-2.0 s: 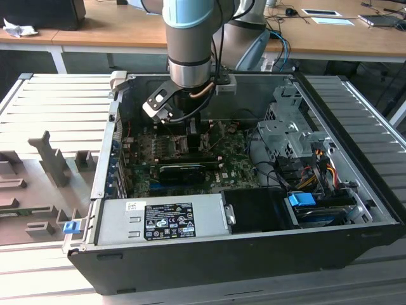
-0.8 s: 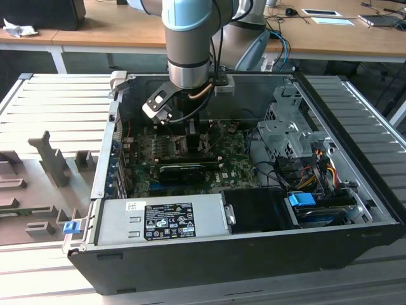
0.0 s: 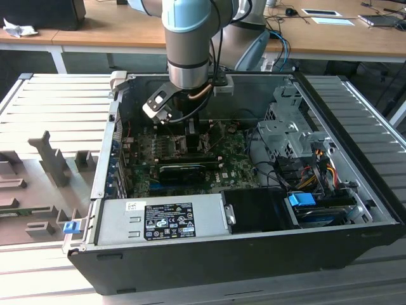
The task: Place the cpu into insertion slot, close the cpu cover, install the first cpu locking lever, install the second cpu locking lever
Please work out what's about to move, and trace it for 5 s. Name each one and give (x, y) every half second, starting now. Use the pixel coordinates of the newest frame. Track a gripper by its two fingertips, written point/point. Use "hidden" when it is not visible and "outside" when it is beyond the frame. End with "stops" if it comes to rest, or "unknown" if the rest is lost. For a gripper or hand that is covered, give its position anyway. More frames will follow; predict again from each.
gripper: (197, 157)/(196, 144) (197, 158)/(196, 144) (197, 158)/(196, 145) (197, 158)/(196, 145) (197, 158)/(196, 145) (197, 158)/(196, 143) (197, 158)/(196, 142) (197, 156)/(196, 141) (196, 153)/(195, 140) (196, 150)/(195, 143) (195, 147)/(195, 145)

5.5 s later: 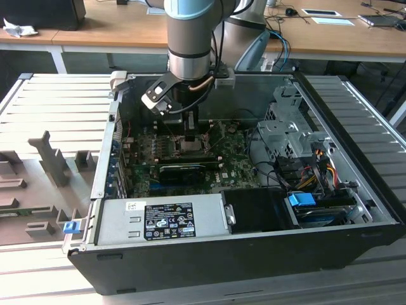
gripper: (195, 145)/(195, 145) (195, 144)/(195, 144) (198, 144)/(198, 144) (199, 143)/(199, 143) (199, 140)/(199, 140) (200, 136)/(200, 136) (200, 134)/(200, 134) (200, 132)/(200, 132) (201, 129)/(201, 129) (201, 127)/(201, 127) (210, 127)/(210, 127)

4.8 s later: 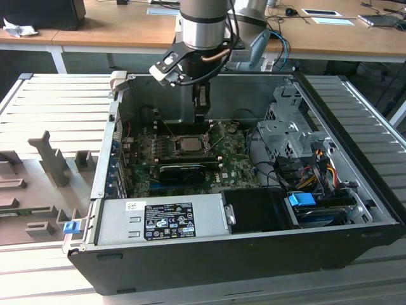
gripper: (206, 127)/(206, 127) (213, 128)/(213, 127) (214, 130)/(214, 129) (216, 131)/(216, 131) (223, 132)/(223, 131) (231, 131)/(231, 131) (237, 132)/(237, 131) (237, 134)/(237, 134) (236, 135)/(236, 135) stops

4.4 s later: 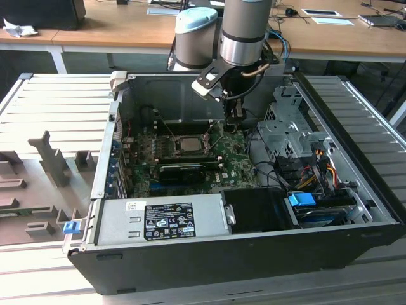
metal CPU cover frame: (214, 135) (214, 135) (212, 134) (211, 134) (204, 138) (197, 141) (192, 144) stops
gripper: (235, 136)/(235, 135) (233, 136)/(233, 135) (232, 136)/(232, 135) (230, 136)/(229, 135) (224, 136)/(224, 136) (220, 136)/(220, 136) (215, 136)/(215, 136) (210, 138)/(210, 138) (204, 141)/(204, 141) (199, 143)/(199, 143) (198, 144)/(198, 144)

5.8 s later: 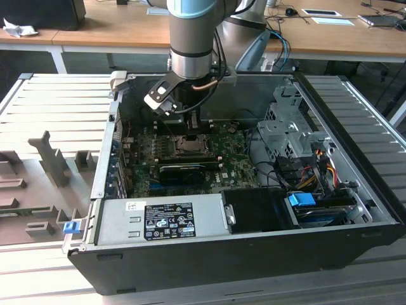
gripper: (196, 145)/(196, 144) (194, 145)/(194, 144) (194, 145)/(194, 144) (194, 144)/(194, 144) (194, 144)/(194, 144) (194, 143)/(194, 143) (194, 143)/(194, 142) (194, 141)/(194, 141) (194, 139)/(194, 139) (194, 138)/(194, 138) (195, 133)/(195, 133)

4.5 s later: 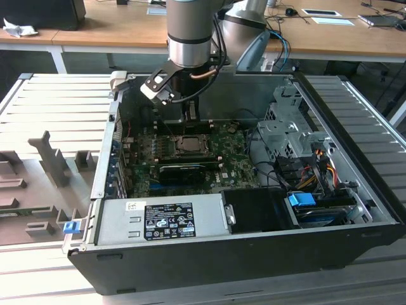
gripper: (194, 138)/(194, 138) (195, 133)/(195, 133) (195, 126)/(195, 126) stops

